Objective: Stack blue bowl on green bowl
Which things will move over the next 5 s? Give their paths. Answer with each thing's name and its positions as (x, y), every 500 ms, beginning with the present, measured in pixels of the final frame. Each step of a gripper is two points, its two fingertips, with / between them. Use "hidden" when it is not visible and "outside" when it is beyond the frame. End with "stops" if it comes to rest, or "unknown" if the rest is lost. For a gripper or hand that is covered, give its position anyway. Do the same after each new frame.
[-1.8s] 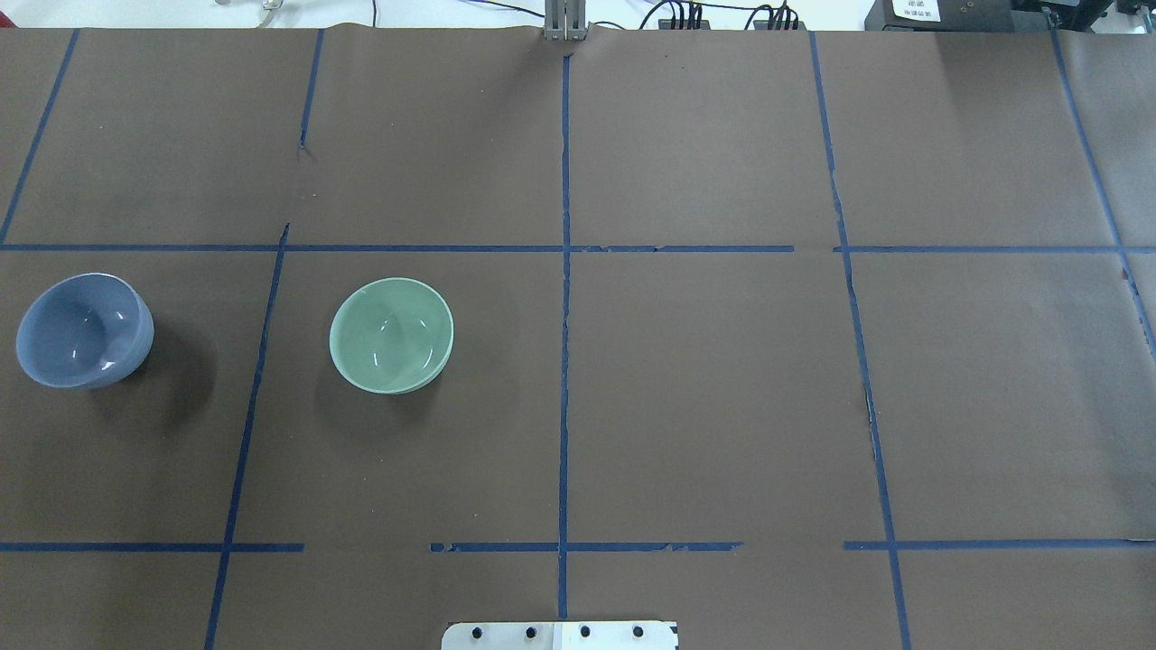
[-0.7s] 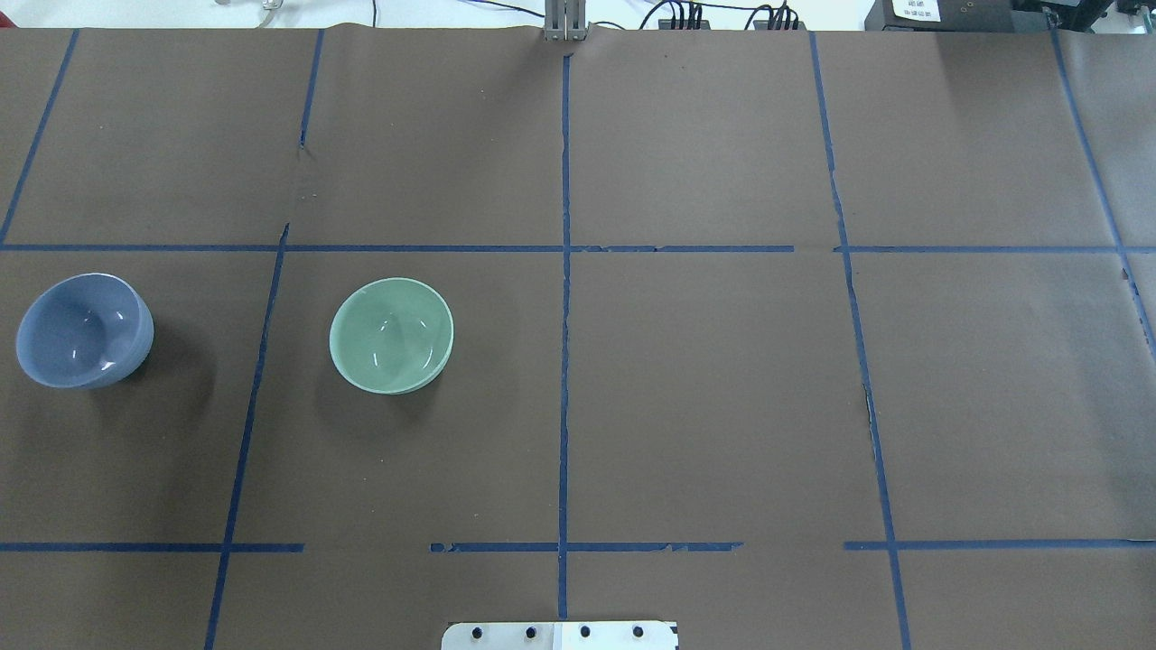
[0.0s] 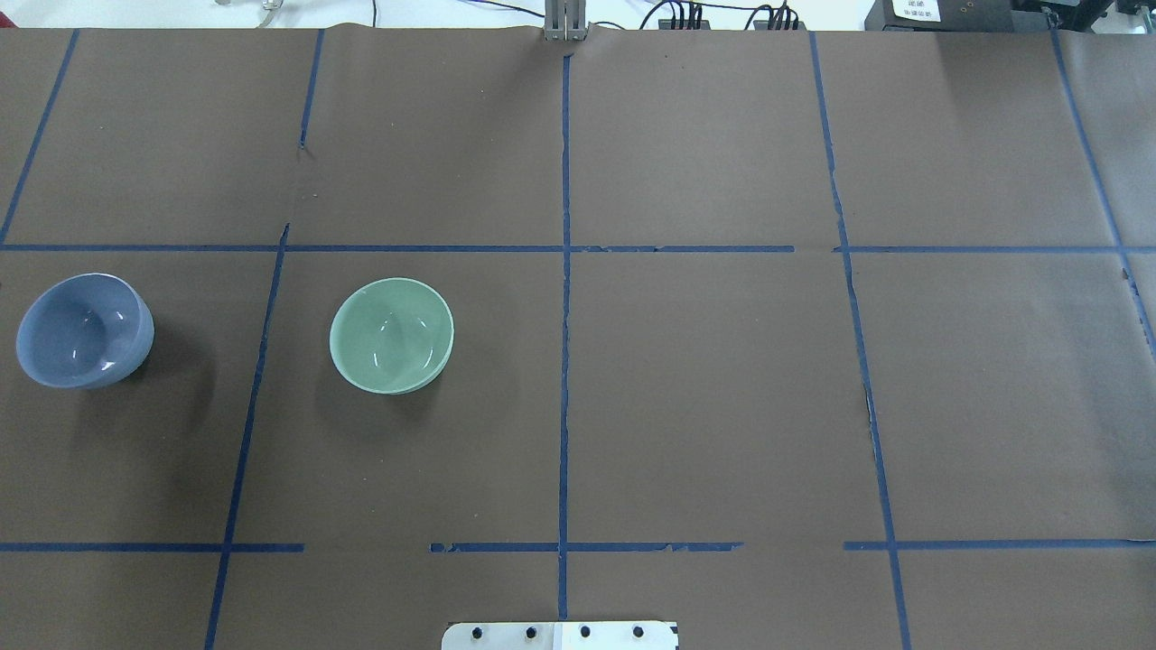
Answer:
blue bowl: (85, 330) (85, 330) (85, 330) (78, 312) (70, 288) (92, 273) (200, 282) (307, 290) (368, 302) (377, 317) (386, 332)
black robot gripper: outside outside (60, 336)/(5, 343) outside outside outside outside outside (318, 317)/(298, 323) (334, 319)/(296, 330) (350, 321)/(293, 337)

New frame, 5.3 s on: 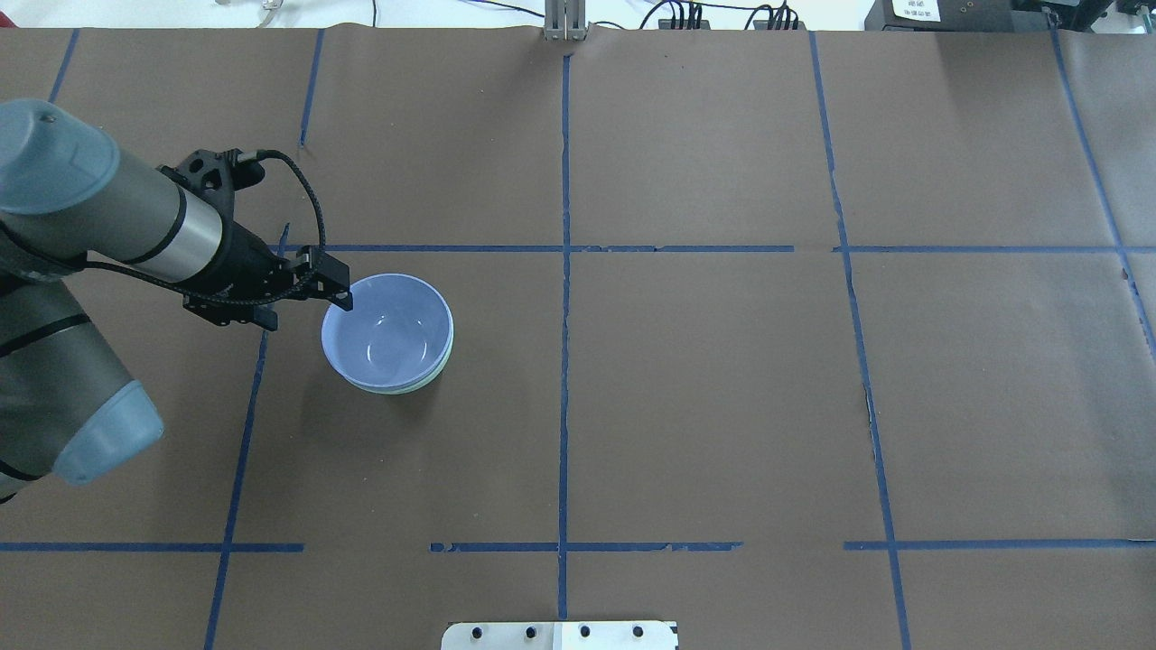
black robot gripper: (349, 305)/(275, 327) (212, 206)/(135, 215) (51, 200)/(0, 208) outside outside outside outside outside outside outside outside

